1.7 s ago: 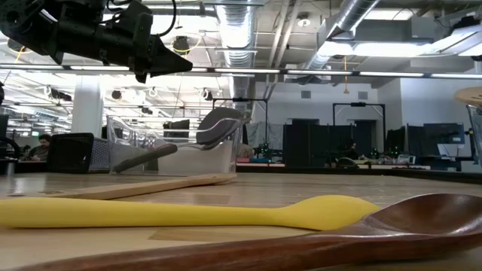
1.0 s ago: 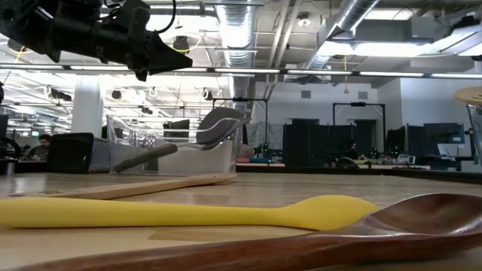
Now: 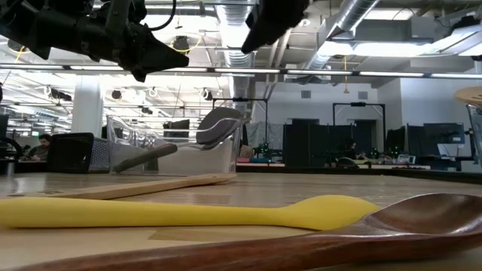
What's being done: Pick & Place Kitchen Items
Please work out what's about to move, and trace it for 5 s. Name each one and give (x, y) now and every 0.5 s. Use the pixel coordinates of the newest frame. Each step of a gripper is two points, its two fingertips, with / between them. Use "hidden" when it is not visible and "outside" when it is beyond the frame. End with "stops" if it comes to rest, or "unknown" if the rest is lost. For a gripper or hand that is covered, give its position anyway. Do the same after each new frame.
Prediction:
robot's left gripper: (189, 62)/(189, 62) (189, 67)/(189, 67) (188, 76)/(188, 76) (175, 161)/(175, 161) (202, 182)/(202, 182) (235, 166)/(236, 166) (224, 152)/(224, 152) (202, 137)/(202, 137) (168, 135)/(168, 134) (41, 178)/(41, 177) (31, 180)/(32, 180)
robot's right gripper: (244, 53)/(244, 53) (264, 77)/(264, 77) (255, 102)/(255, 102) (243, 100)/(243, 100) (245, 103)/(245, 103) (260, 125)/(260, 125) (271, 133)/(271, 133) (258, 121)/(258, 121) (261, 121)/(261, 121) (258, 115)/(258, 115) (257, 118)/(257, 118)

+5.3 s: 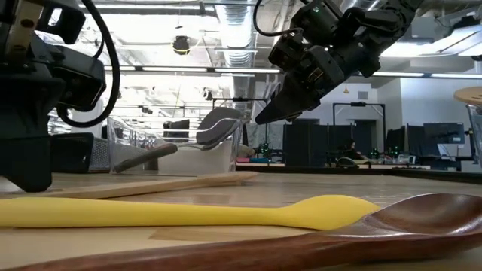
light wooden slotted spoon: (140, 187) (165, 184) (193, 180) (193, 179) (193, 179) (192, 179) (204, 178) (205, 171) stops
robot's left gripper: (32, 212)/(32, 211) (68, 208)/(68, 208) (120, 195)/(120, 195) (118, 191)/(118, 191) (117, 191)/(117, 191) (121, 188)/(121, 188) (133, 176)/(133, 176) (163, 105)/(163, 104) (146, 114)/(146, 114) (206, 62)/(206, 62) (189, 109)/(189, 109)
robot's right gripper: (256, 119)/(256, 119) (258, 122)/(258, 122) (262, 127)/(262, 127) (264, 135)/(264, 135) (260, 159)/(260, 159) (267, 180)/(267, 180) (284, 180)/(284, 180) (282, 179)/(282, 179) stops

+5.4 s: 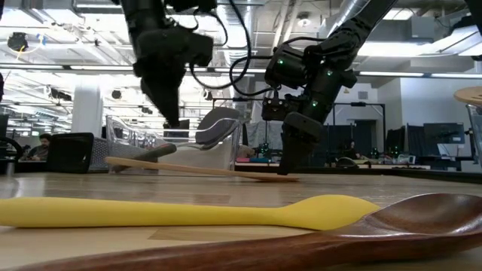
light wooden slotted spoon: (202, 171) (202, 171) (202, 171) (200, 172) (200, 172) (200, 172) (200, 151) (201, 101) (210, 64) (213, 54) (214, 54)
robot's left gripper: (177, 127)/(178, 126) (155, 154)/(156, 153) (158, 169)/(161, 168) (151, 184)/(156, 184) (152, 184)/(154, 184) (154, 183)/(154, 183) (158, 167)/(159, 166) (165, 119)/(167, 118) (181, 87)/(184, 86) (188, 77)/(191, 76) (188, 77)/(191, 76)
robot's right gripper: (278, 177)/(278, 177) (278, 177)/(278, 177) (278, 177)/(278, 177) (277, 177)/(277, 177) (276, 176)/(276, 176) (275, 176)/(275, 176) (282, 132)/(282, 132) (295, 60)/(295, 60) (292, 44)/(292, 44) (270, 40)/(270, 42) (241, 19)/(247, 39)

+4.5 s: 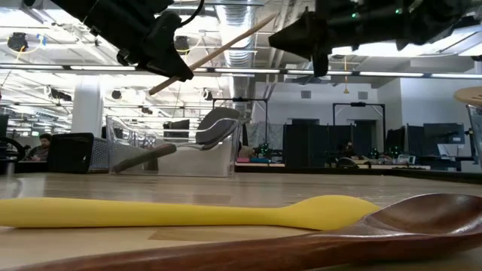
light wooden slotted spoon: (213, 54) (214, 54) (215, 50) (224, 52) (254, 47) (315, 22) (363, 8) hidden hidden (471, 5) (472, 30)
robot's left gripper: (188, 77)/(191, 76) (188, 77)/(191, 76) (188, 76)/(191, 76) (188, 78)/(191, 77) (186, 73)/(193, 72) (184, 66)/(193, 63) (179, 75)/(188, 74) stops
robot's right gripper: (270, 40)/(270, 42) (241, 19)/(247, 39) (235, 23)/(241, 37) (235, 22)/(235, 25) (258, 26)/(258, 28) outside outside outside outside outside outside

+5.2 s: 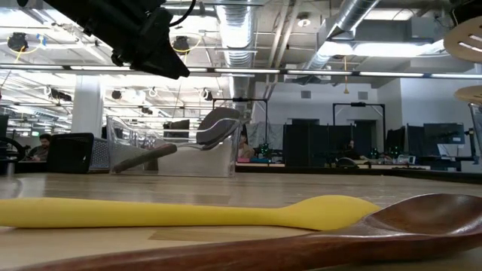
light wooden slotted spoon: (473, 41) (465, 94) stops
robot's left gripper: (180, 75)/(188, 73) (180, 75)/(188, 73) (180, 75)/(188, 73) (180, 75)/(188, 73) (180, 75)/(188, 73) (187, 80)/(192, 73) (176, 45)/(176, 44) (144, 50)/(144, 50) outside outside outside
robot's right gripper: outside outside outside outside outside (319, 35)/(319, 36) (292, 73)/(292, 73) (289, 72)/(289, 72) (303, 22)/(303, 22) outside outside

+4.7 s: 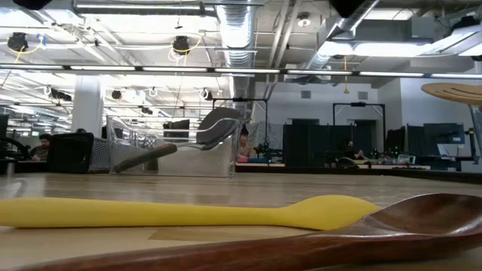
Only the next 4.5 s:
yellow silicone spoon: (188, 215) (188, 215) (188, 215) (226, 228) (250, 233) (252, 232) (252, 241) (252, 250) stops
robot's left gripper: outside outside outside (5, 194)/(5, 194) outside outside (56, 111)/(56, 111) (51, 73)/(51, 72) (258, 186)/(258, 185) (282, 9)/(282, 8)
robot's right gripper: outside (298, 6)/(298, 6) (286, 19)/(286, 19) (286, 19)/(286, 19) (286, 19)/(286, 19) (318, 5)/(318, 5) outside (317, 42)/(317, 42) (317, 52)/(317, 52) (330, 66)/(330, 66)

